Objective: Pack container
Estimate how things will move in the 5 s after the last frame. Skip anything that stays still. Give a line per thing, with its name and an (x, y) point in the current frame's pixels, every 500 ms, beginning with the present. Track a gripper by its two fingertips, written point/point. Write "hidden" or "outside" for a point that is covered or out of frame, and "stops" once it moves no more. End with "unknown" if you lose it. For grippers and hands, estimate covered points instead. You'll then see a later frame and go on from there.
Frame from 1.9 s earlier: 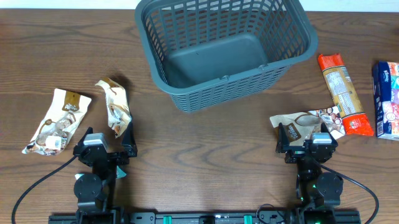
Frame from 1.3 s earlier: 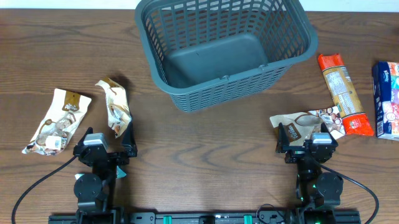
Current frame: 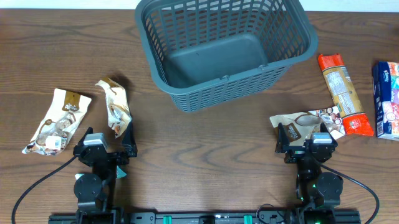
robot's left gripper: (94, 127)/(128, 125) (109, 124)/(142, 129) (110, 121)/(147, 139) (132, 131)/(161, 152) (124, 148)/(155, 159) (121, 152)/(150, 151) (166, 140)/(191, 147) (172, 138)/(200, 151) (172, 136)/(200, 149) (172, 136)/(200, 149) (190, 130)/(191, 130)
robot's right gripper: (283, 125)/(318, 124) (286, 121)/(324, 117) (268, 128)/(300, 108) (277, 119)/(311, 104) (303, 54)/(344, 53) (312, 40)/(354, 47) (278, 34)/(312, 36) (275, 38)/(308, 34) (272, 28)/(304, 22) (272, 22)/(304, 16) (275, 24)/(275, 24)

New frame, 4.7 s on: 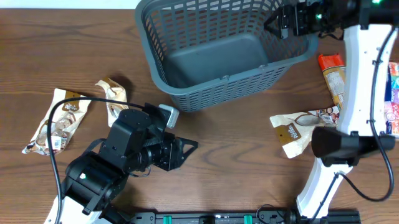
robot's left gripper: (178, 137)/(194, 144) (194, 124)/(194, 124) (203, 113)/(203, 114) (199, 110)/(199, 110) (193, 106)/(194, 106) (191, 104)/(191, 104) (184, 98)/(185, 99) (186, 94)/(186, 94) (177, 90)/(178, 90) (176, 87)/(177, 87) (171, 85)/(172, 85)
robot's right gripper: (268, 25)/(294, 21) (275, 22)/(275, 22) (276, 28)/(276, 28) (278, 37)/(278, 37) (276, 52)/(276, 52) (276, 53)/(276, 53) (272, 57)/(272, 57) (274, 58)/(274, 58) (275, 62)/(275, 62) (276, 62)/(276, 62) (281, 60)/(281, 60)

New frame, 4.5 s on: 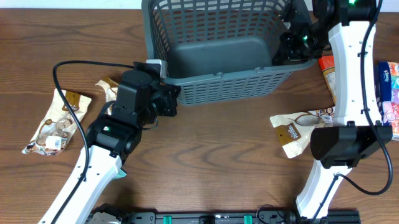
robot's left gripper: (176, 87)/(177, 87) (171, 85)/(172, 85) (172, 82)/(172, 82) (168, 80)/(168, 80) (165, 79)/(166, 79) (164, 79)/(165, 79) (161, 76)/(162, 76) (157, 76)/(169, 76) (147, 80)/(177, 82) (125, 94)/(160, 97) (105, 126)/(143, 127)
robot's right gripper: (276, 62)/(276, 62) (281, 60)/(281, 60) (281, 60)/(281, 60) (281, 60)/(281, 60) (277, 61)/(277, 61) (275, 61)/(275, 61) (276, 61)/(276, 61) (277, 60)/(280, 60) (259, 58)/(290, 57) (256, 37)/(285, 36) (353, 29)/outside

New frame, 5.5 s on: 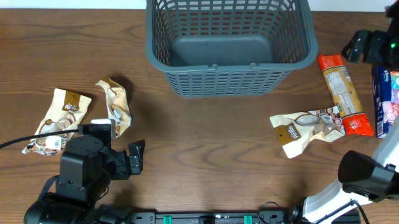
cream and brown snack pouch: (307, 130) (307, 130) (307, 130) (307, 130) (307, 130) (307, 130) (306, 131) (306, 132) (352, 66) (311, 11) (284, 13)
robot's right gripper: (347, 53)/(386, 63) (343, 62)/(366, 90) (319, 98)/(334, 126) (334, 112)/(349, 145) (320, 114)/(329, 144) (320, 116)/(322, 145) (313, 122)/(315, 149) (312, 134)/(312, 135) (371, 59)/(372, 60) outside (259, 12)/(259, 12)

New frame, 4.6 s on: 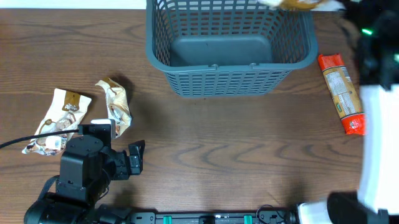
cream and brown snack pouch: (298, 1) (280, 16) (263, 30) (244, 50) (243, 55) stops
spaghetti packet with orange ends: (345, 95) (345, 95) (345, 95) (345, 95) (345, 95) (345, 95) (345, 95) (344, 94) (343, 93) (342, 91) (341, 62)
robot's right gripper: outside (257, 16)/(257, 16) (257, 29)/(259, 29) (253, 29)/(263, 32) outside (369, 15)/outside (343, 59)/(378, 59) (326, 83)/(354, 83) (327, 95)/(354, 95) (340, 95)/(341, 95) (339, 61)/(340, 62)

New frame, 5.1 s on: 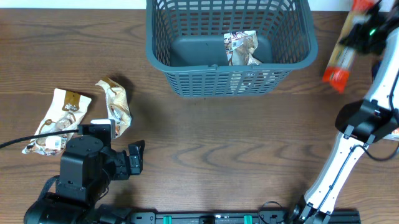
spaghetti packet with orange ends: (349, 41) hidden (259, 0) (262, 11) (259, 25) (254, 40) (251, 48) stops
robot's right gripper: (349, 39)/(350, 40) outside outside outside (254, 31)/(256, 31) (253, 42)/(258, 41) (249, 32)/(263, 31) outside outside outside outside

